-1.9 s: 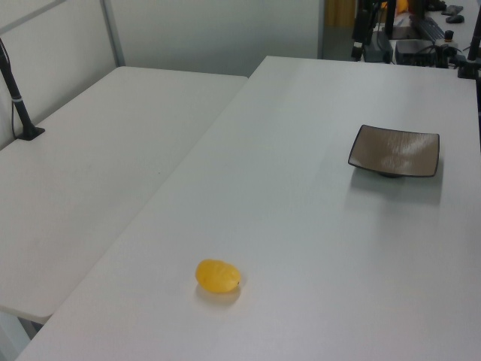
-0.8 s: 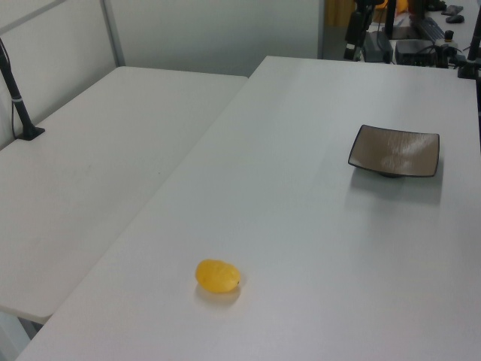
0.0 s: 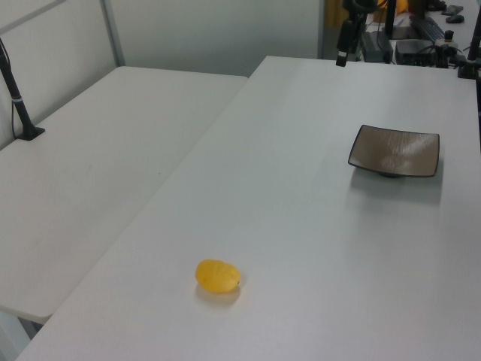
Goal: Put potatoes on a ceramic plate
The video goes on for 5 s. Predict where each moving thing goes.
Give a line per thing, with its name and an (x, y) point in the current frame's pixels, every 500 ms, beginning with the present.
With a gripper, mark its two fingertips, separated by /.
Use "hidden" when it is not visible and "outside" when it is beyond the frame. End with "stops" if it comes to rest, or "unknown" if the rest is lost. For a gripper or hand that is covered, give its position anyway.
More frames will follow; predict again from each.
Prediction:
yellow potato: (218, 276) (218, 276) (218, 276) (218, 276) (218, 276) (218, 276) (218, 276) (218, 276) (218, 275) (215, 266) (222, 227)
gripper: (351, 55)/(342, 68) (348, 58)/(339, 68) (319, 66)/(309, 76) (271, 91)/(256, 104) (245, 147)/(227, 162) (234, 205)/(216, 226) (223, 237)/(205, 260) (224, 259)/(208, 285) (223, 264)/(208, 290) (219, 270)/(208, 288) (215, 221)/(203, 236)

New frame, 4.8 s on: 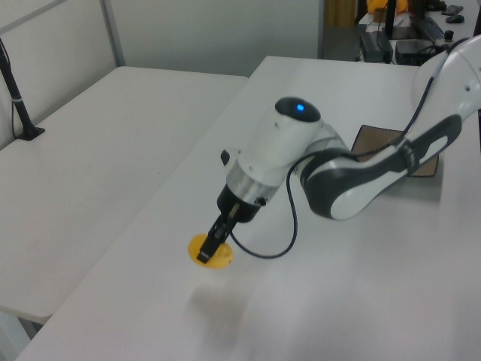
yellow potato: (210, 250) (248, 175) (304, 111) (372, 77) (403, 81) (395, 114) (390, 146) (395, 149) stops
gripper: (212, 248)/(201, 264) (240, 162)/(226, 174) (306, 99)/(295, 108) (381, 72)/(379, 80) (410, 75)/(409, 82) (394, 115)/(389, 124) (390, 145)/(386, 156) (390, 143)/(386, 158) (373, 111)/(364, 127) (382, 49)/(373, 64) (374, 43)/(363, 56)

